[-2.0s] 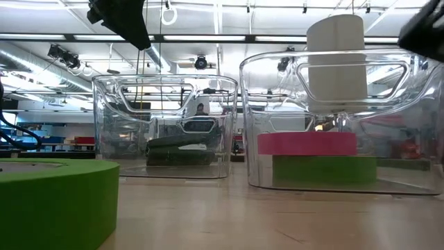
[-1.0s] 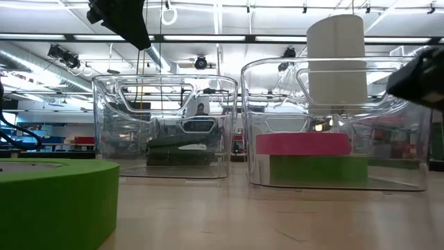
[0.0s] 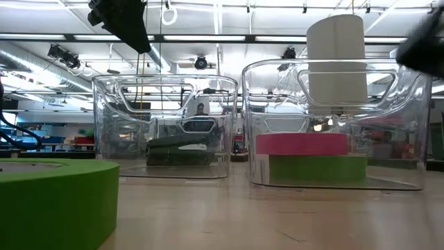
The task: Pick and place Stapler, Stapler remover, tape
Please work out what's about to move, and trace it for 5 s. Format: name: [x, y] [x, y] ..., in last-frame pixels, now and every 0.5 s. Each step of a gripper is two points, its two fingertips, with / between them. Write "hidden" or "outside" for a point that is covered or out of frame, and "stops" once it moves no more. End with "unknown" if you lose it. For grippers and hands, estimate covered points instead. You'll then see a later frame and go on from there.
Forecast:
pink staple remover: hidden hidden [260, 19] [260, 47] [271, 80] [283, 104] hidden hidden hidden hidden hidden
robot's right gripper: outside outside [262, 22]/[262, 23] [261, 50]/[261, 51] [272, 90]/[273, 90] [281, 109]/[285, 109] [279, 108]/[285, 109] [317, 69]/[322, 73] outside outside outside

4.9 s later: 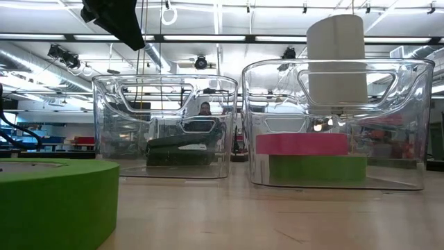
pink and white stapler: hidden hidden hidden hidden hidden hidden hidden [350, 1] [246, 1] [223, 32] [201, 63]
robot's right gripper: outside outside outside outside outside outside outside outside outside [213, 6]/[221, 27] [187, 63]/[197, 79]

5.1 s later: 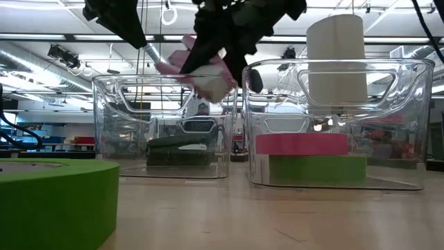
pink and white stapler: [198, 70] [195, 82] [190, 98] [184, 121] [178, 143] [177, 147] stops
robot's left gripper: [141, 47]/[146, 46] [140, 47]/[145, 46] [140, 48]/[145, 46] [138, 49]/[143, 48] [59, 45]/[58, 38] outside outside outside outside outside outside
robot's right gripper: [185, 70]/[195, 85] [180, 90]/[192, 104] [172, 84]/[191, 110] [155, 62]/[173, 92] [184, 4]/[192, 39] outside outside outside outside outside outside

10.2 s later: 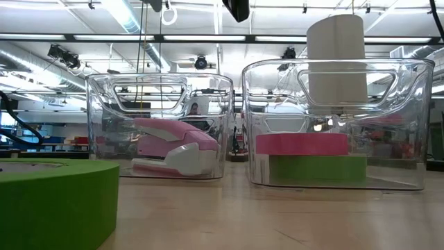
grey staple remover: [154, 1] [200, 24] [248, 62] [272, 100] hidden hidden hidden hidden hidden hidden hidden
green tape roll: [45, 205] [45, 205] [45, 205] [45, 205] [45, 205] [45, 205] [45, 205] [45, 205] [45, 205] [44, 205] [40, 184]
robot's left gripper: outside outside [143, 4]/[146, 5] [142, 5]/[145, 6] [142, 5]/[145, 6] [140, 9]/[143, 9] [112, 34]/[112, 34] [65, 96]/[61, 92] [1, 128]/outside outside outside
robot's right gripper: outside [195, 4]/[196, 7] [253, 53]/[255, 53] [271, 100]/[272, 100] [271, 110]/[279, 111] [257, 100]/[267, 105] [230, 24]/[236, 47] outside outside outside outside

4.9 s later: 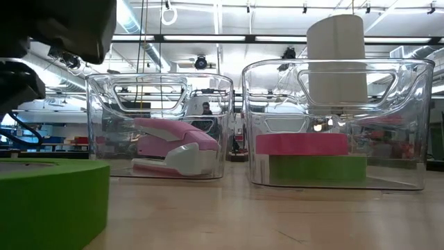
green tape roll: [39, 203] [44, 108] [139, 53] [236, 45] [295, 67] [312, 127] stops
robot's left gripper: outside outside [164, 11]/[163, 2] [225, 58]/[228, 57] [277, 86]/[283, 82] [275, 110]/[288, 103] [270, 86]/[283, 75] [201, 33]/[206, 29] [127, 52]/[125, 43] [115, 65]/[113, 58] [115, 64]/[117, 61]
robot's right gripper: outside outside outside outside outside outside outside outside outside/[378, 9] [363, 55]/[370, 65] [369, 60]/[377, 68]

